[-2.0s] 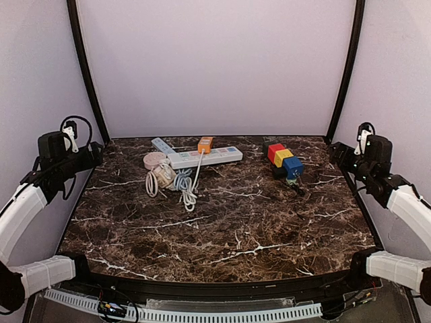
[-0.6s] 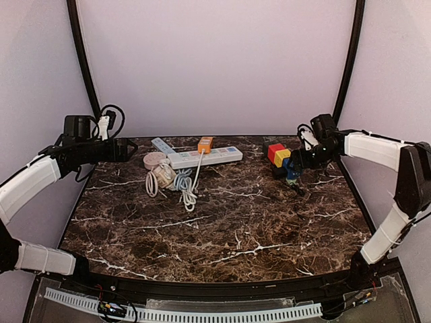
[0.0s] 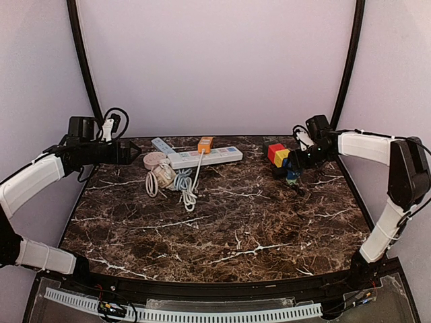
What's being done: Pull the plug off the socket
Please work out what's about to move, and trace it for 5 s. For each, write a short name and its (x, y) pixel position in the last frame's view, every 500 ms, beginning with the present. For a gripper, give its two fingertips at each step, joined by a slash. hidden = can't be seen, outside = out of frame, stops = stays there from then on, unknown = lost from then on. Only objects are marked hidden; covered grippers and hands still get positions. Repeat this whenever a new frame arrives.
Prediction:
multicoloured cube socket stack: (282, 158) (282, 158) (278, 157) (257, 179) (232, 217) (223, 225) (221, 233) (219, 240) (219, 240) (217, 240) (218, 234)
mint green plug: (292, 180) (292, 180) (290, 179) (276, 199) (260, 235) (252, 245) hidden hidden hidden hidden hidden
robot's left gripper: (122, 150)/(142, 151) (123, 151)/(142, 151) (129, 153)/(148, 152) (161, 182)/(180, 181) (182, 194)/(200, 200) (183, 203)/(199, 216) (168, 210)/(185, 213) (173, 215)/(192, 216) (174, 218)/(192, 217) (174, 217)/(192, 215) (176, 216)/(193, 214)
robot's right gripper: (287, 167)/(303, 164) (286, 167)/(300, 165) (284, 163)/(297, 161) (269, 178)/(282, 175) (256, 222)/(264, 214) (246, 234)/(253, 223) (249, 211)/(268, 200) (241, 232)/(266, 226) (243, 237)/(263, 234) (242, 242)/(257, 241) (240, 238)/(247, 237)

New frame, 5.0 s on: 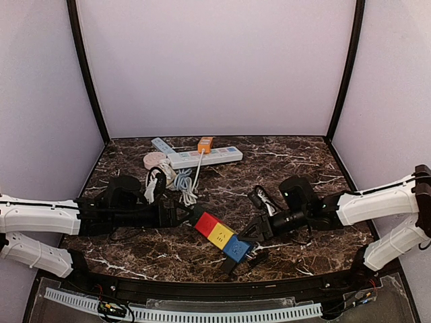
multicoloured cube socket stack: (218, 233) (219, 232) (219, 232) (217, 234) (216, 235) (215, 236) (217, 236) (213, 232) (217, 209) (221, 200) (221, 195)
mint green plug: hidden hidden hidden hidden (243, 254) (243, 254) (239, 259) (232, 257) (235, 242) (233, 241) (232, 239)
robot's left gripper: (176, 216)/(194, 214) (178, 219)/(195, 213) (187, 231)/(205, 220) (192, 235)/(209, 222) (201, 233)/(220, 219) (202, 235)/(219, 220) (208, 233)/(220, 222) (205, 227)/(217, 218) (214, 201)/(222, 195) (223, 190)/(224, 187) (225, 180)/(221, 179)
robot's right gripper: (240, 237)/(246, 237) (227, 233)/(239, 230) (222, 242)/(240, 234) (214, 245)/(233, 235) (228, 238)/(250, 227) (237, 236)/(260, 224) (242, 236)/(265, 225) (244, 232)/(267, 222) (235, 230)/(256, 222) (231, 219)/(242, 213) (216, 216)/(223, 211)

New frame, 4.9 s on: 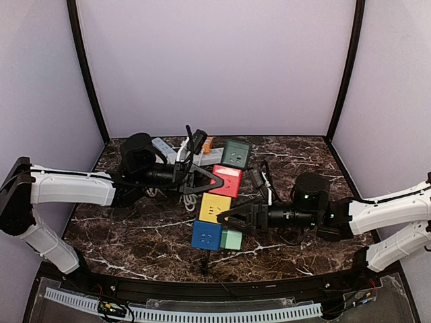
multicoloured cube socket stack: (221, 195) (220, 196) (220, 201) (221, 203) (218, 208) (216, 211) (220, 204) (208, 170) (206, 177) (205, 178) (203, 180)
mint green plug: (231, 240) (234, 239) (238, 242) (239, 242) (238, 247) (238, 251) (239, 245) (230, 207) (227, 215) (225, 218) (223, 220)
robot's left gripper: (226, 184)/(222, 183) (224, 180)/(220, 181) (216, 190)/(213, 195) (212, 200)/(216, 207) (216, 208)/(218, 214) (218, 215)/(218, 219) (220, 210)/(221, 213) (210, 174)/(209, 176) (208, 182)/(205, 185) (208, 183)/(203, 185) (206, 183)/(201, 186)
robot's right gripper: (219, 219)/(228, 213) (217, 214)/(221, 211) (220, 223)/(225, 219) (221, 226)/(227, 221) (218, 230)/(224, 226) (218, 234)/(222, 228) (228, 215)/(235, 205) (236, 216)/(246, 209) (227, 223)/(234, 218) (221, 223)/(223, 221) (220, 225)/(222, 223)

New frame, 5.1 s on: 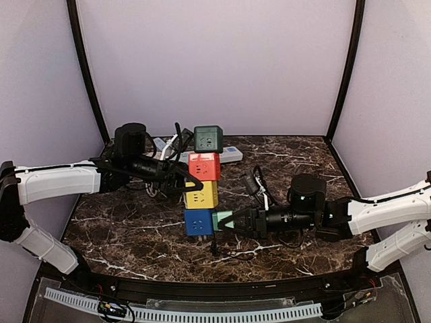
multicoloured cube socket stack: (203, 180) (202, 180) (201, 180) (200, 181) (199, 180) (199, 180) (197, 182) (199, 178) (198, 179) (196, 178) (186, 168)
mint green plug: (223, 221) (223, 220) (221, 220) (219, 221) (219, 220) (219, 219) (216, 222) (222, 218) (223, 219) (228, 219) (253, 210)
robot's left gripper: (206, 184)/(201, 187) (204, 183)/(201, 187) (203, 183)/(199, 186) (202, 185)/(197, 188) (201, 180)/(197, 185) (201, 181)/(197, 185) (199, 184)/(194, 188) (200, 180)/(196, 184) (201, 179)/(197, 184) (198, 179)/(194, 183) (190, 167)/(188, 172)
robot's right gripper: (220, 226)/(221, 224) (221, 223)/(223, 222) (218, 225)/(220, 223) (216, 228)/(217, 226) (218, 224)/(220, 222) (217, 225)/(219, 223) (214, 230)/(215, 228) (221, 224)/(223, 222) (221, 223)/(223, 221) (223, 230)/(224, 227) (233, 221)/(236, 220)

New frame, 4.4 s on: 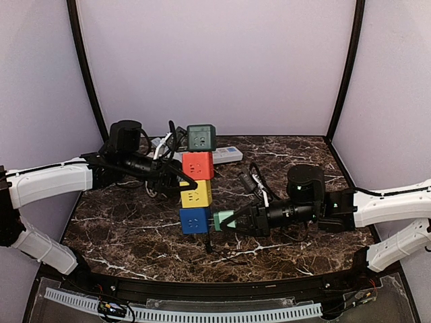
multicoloured cube socket stack: (197, 179) (187, 169) (177, 159) (172, 156) (172, 156) (172, 159) (172, 163) (190, 166) stops
mint green plug: (224, 220) (249, 211) (274, 202) (281, 201) (284, 207) (283, 212) stops
robot's left gripper: (199, 180)/(195, 185) (194, 172)/(192, 176) (173, 155)/(178, 159) (168, 156)/(174, 161) (168, 157)/(174, 161) (168, 160)/(175, 163) (167, 166)/(176, 167) (184, 169)/(193, 167) stops
robot's right gripper: (222, 227)/(224, 225) (229, 224)/(232, 222) (271, 205)/(276, 205) (279, 203)/(284, 205) (281, 208)/(286, 211) (279, 207)/(294, 214) (278, 191)/(297, 195) (245, 194)/(268, 191) (196, 204)/(224, 195) (186, 203)/(214, 193) (189, 201)/(204, 195)

